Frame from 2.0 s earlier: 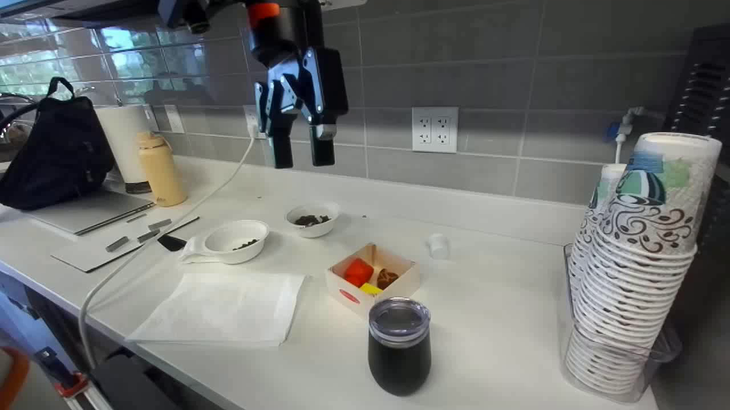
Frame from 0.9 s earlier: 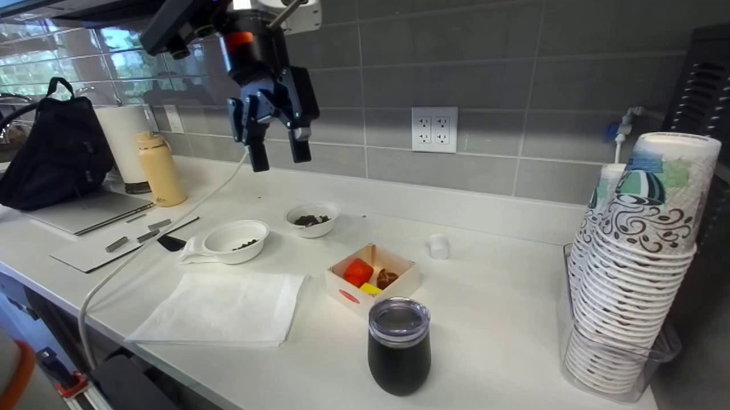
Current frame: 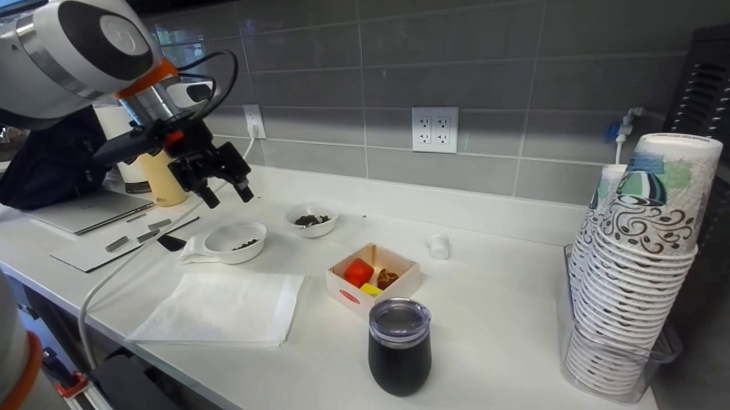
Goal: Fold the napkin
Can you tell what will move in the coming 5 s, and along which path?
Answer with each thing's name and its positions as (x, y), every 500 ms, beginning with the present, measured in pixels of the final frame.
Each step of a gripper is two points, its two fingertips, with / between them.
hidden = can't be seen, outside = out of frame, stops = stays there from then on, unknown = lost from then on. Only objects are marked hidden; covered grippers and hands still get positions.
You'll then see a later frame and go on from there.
white paper napkin: (224, 309) (224, 309) (224, 309) (224, 309) (224, 309) (224, 309) (220, 304) (216, 298) (211, 280) (209, 269) (216, 266)
white bowl with dark bits: (236, 241) (236, 241) (236, 241) (236, 241) (236, 241) (236, 241) (236, 241) (237, 241) (242, 236) (245, 233) (250, 232)
gripper: (251, 199)/(219, 205) (223, 240)/(190, 246) (210, 256)/(176, 263) (198, 268)/(161, 275) (193, 280)/(156, 287) (197, 295)/(164, 301) (194, 297)/(182, 300) (193, 290)/(192, 290) (186, 266)/(186, 266) (185, 252)/(185, 252) (195, 246)/(195, 246)

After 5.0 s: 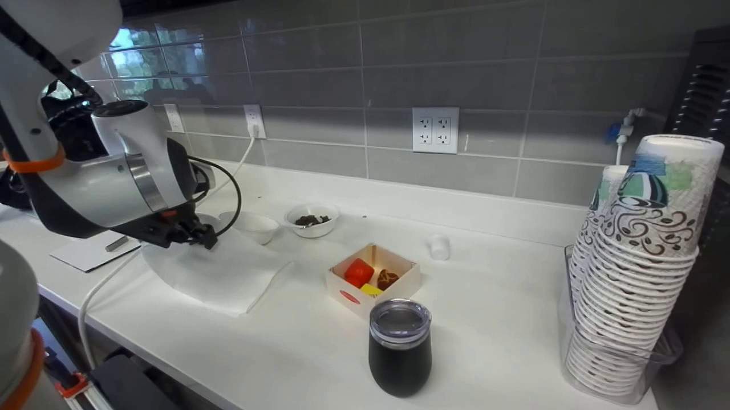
white paper napkin: (216, 266) (241, 268) (250, 263) (248, 258) (239, 254) (229, 259) (215, 267) (214, 275) (236, 278) (251, 265) (257, 274)
gripper: (195, 246)/(195, 246) (222, 248)/(222, 248) (232, 245)/(232, 245) (215, 225)/(215, 225) (210, 216)/(210, 216) (197, 228)/(197, 228) (179, 242)/(179, 242) (177, 252)/(177, 252) (202, 254)/(202, 254) (217, 234)/(217, 234) (221, 245)/(221, 245)

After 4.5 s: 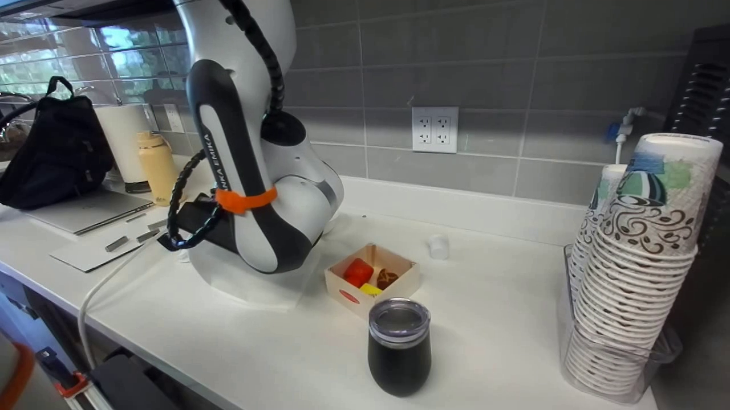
white paper napkin: (252, 264) (257, 275) (263, 286) (273, 291) (277, 296) (275, 303) (276, 311) (282, 311) (289, 312) (288, 310) (274, 306)
gripper: (218, 234)/(218, 234) (221, 246)/(221, 246) (231, 253)/(231, 253) (243, 258)/(243, 258) (273, 274)/(273, 274) (275, 317)/(269, 314) (290, 341)/(264, 330) (309, 342)/(275, 331) (319, 332)/(284, 327) (319, 311)/(281, 309) (293, 250)/(251, 253)

